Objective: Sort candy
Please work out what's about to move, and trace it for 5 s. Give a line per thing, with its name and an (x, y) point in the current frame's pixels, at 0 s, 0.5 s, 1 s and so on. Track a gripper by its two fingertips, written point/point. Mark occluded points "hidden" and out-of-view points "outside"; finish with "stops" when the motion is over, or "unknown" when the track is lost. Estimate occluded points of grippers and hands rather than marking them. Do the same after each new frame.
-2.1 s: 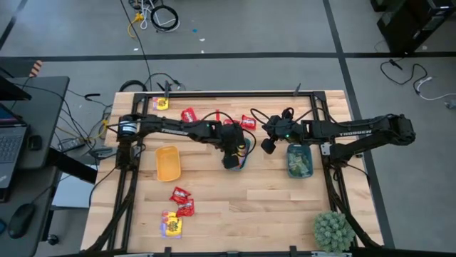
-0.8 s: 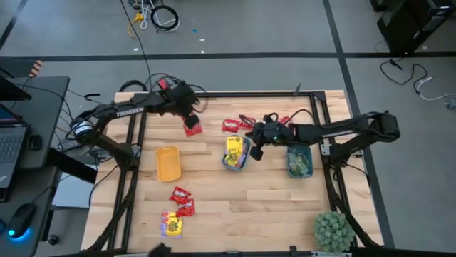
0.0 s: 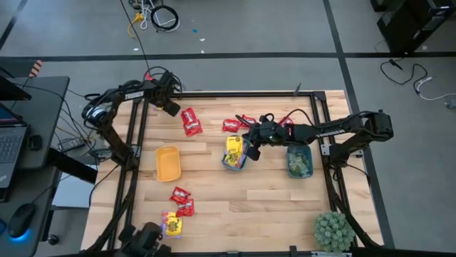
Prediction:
yellow candy packet: (160, 104) (162, 107) (163, 111) (164, 112) (166, 113) (168, 113) (170, 113) (189, 121) (207, 130) (218, 138) (229, 146)
robot's left gripper: (161, 103)/(166, 106) (161, 104)/(165, 107) (162, 102)/(162, 102) (173, 111)/(174, 113) (158, 115)/(162, 119) (161, 118)/(165, 121) (167, 119)/(167, 119) (181, 116)/(181, 116) (213, 136)/(213, 136) (227, 150)/(227, 150) (228, 154)/(228, 156)
robot's right gripper: (242, 136)/(242, 136) (243, 137)/(243, 137) (243, 138)/(243, 138) (246, 135)/(246, 135) (245, 137)/(245, 137) (245, 137)/(245, 137) (245, 137)/(245, 137) (249, 137)/(249, 137) (258, 134)/(258, 134) (257, 136)/(257, 136) (256, 140)/(256, 140)

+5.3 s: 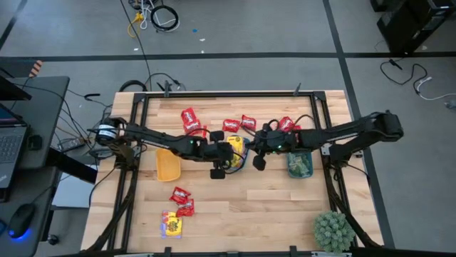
yellow candy packet: (172, 228) (172, 228) (172, 228) (172, 228) (172, 228) (172, 228) (172, 227) (172, 226) (180, 220) (206, 190) (228, 162)
robot's left gripper: (229, 153)/(229, 157) (222, 160)/(222, 160) (209, 159)/(209, 159) (201, 164)/(201, 164) (186, 183)/(186, 183) (174, 214)/(174, 214) (170, 218)/(170, 225) (169, 219)/(169, 219) (174, 222)/(174, 222) (202, 189)/(202, 189) (227, 151)/(227, 151)
robot's right gripper: (245, 147)/(245, 146) (230, 147)/(230, 147) (232, 148)/(232, 148) (233, 158)/(233, 158) (236, 149)/(236, 149) (235, 153)/(236, 150) (235, 153)/(236, 150) (235, 153)/(236, 150) (235, 153)/(236, 150) (239, 159)/(239, 157) (250, 156)/(251, 154)

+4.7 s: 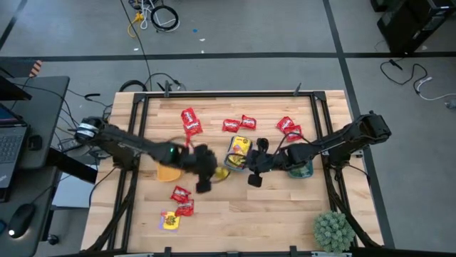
yellow candy packet: (219, 173) (234, 154) (237, 156) stops
yellow candy packet: (170, 221) (170, 221) (170, 221) (170, 221) (170, 221) (170, 221) (170, 221) (173, 218) (182, 211) (191, 204) (206, 189)
red candy packet: (185, 208) (185, 208) (185, 208) (185, 208) (185, 208) (185, 208) (185, 208) (186, 207) (189, 205) (192, 204) (194, 202)
robot's left gripper: (215, 172)/(215, 172) (231, 149)/(231, 149) (232, 152)/(233, 155) (223, 151)/(223, 152) (208, 160)/(208, 160) (193, 175)/(193, 175) (174, 203)/(174, 206) (172, 216)/(171, 223) (170, 219)/(170, 219) (179, 210)/(179, 210) (208, 177)/(208, 177)
robot's right gripper: (242, 162)/(243, 159) (251, 155)/(252, 152) (251, 155)/(252, 152) (237, 150)/(237, 150) (233, 157)/(233, 157) (235, 157)/(235, 157) (234, 163)/(234, 159) (234, 165)/(234, 160) (234, 164)/(234, 160) (239, 164)/(239, 159) (252, 154)/(253, 150)

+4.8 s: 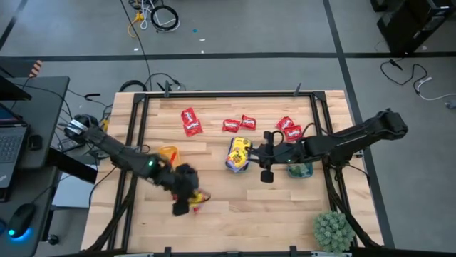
yellow candy packet: (196, 199) (221, 173) (241, 152) (241, 154) (241, 155) (240, 155) stops
robot's left gripper: (195, 196)/(195, 196) (223, 152)/(223, 152) (242, 149)/(242, 149) (244, 148)/(243, 149) (244, 147)/(243, 152) (253, 155)/(253, 155) (241, 159)/(241, 159) (233, 167)/(233, 167) (223, 151)/(223, 151) (215, 129)/(215, 129) (208, 102)/(208, 102)
robot's right gripper: (247, 159)/(248, 155) (255, 150)/(256, 145) (262, 147)/(263, 142) (263, 146)/(265, 141) (264, 146)/(265, 141) (266, 141)/(266, 141) (249, 144)/(249, 144) (236, 149)/(236, 149) stops

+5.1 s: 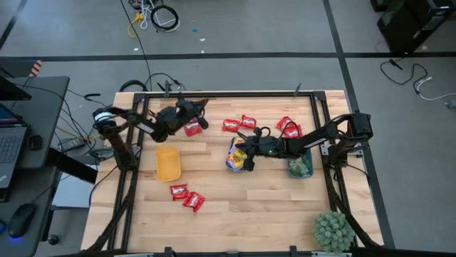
robot's left gripper: (209, 99)/(209, 99) (208, 93)/(208, 93) (208, 93)/(208, 93) (206, 90)/(206, 90) (207, 89)/(207, 89) (210, 96)/(210, 96) (204, 124)/(204, 124) (193, 152)/(193, 154) (193, 173)/(192, 180) (190, 191)/(188, 198) (188, 193)/(187, 198)
robot's right gripper: (235, 146)/(235, 146) (236, 140)/(236, 140) (236, 140)/(236, 140) (236, 140)/(236, 140) (236, 140)/(236, 140) (237, 140)/(237, 140) (236, 141)/(237, 140) (235, 146)/(237, 143) (235, 148)/(236, 145) (233, 152)/(234, 148) (230, 154)/(231, 152)

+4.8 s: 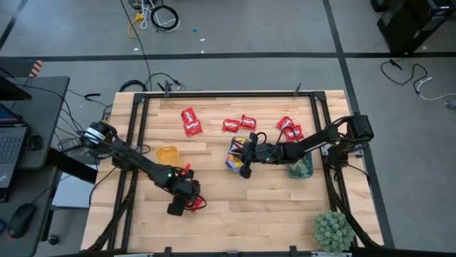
red candy packet: (194, 201) (195, 202) (196, 203) (198, 200) hidden hidden hidden (181, 150) (182, 153) stops
orange plastic container: (168, 163) (168, 163) (168, 163) (168, 163) (168, 163) (169, 163) (173, 161) (177, 158) stops
robot's left gripper: (188, 193)/(186, 200) (192, 197)/(192, 197) (196, 197)/(195, 199) (195, 194)/(194, 200) (196, 186)/(196, 186) (167, 158)/(167, 158) (176, 153)/(176, 153) (178, 152)/(179, 152) (182, 150)/(185, 156) (178, 183)/(180, 190) (172, 186)/(174, 193)

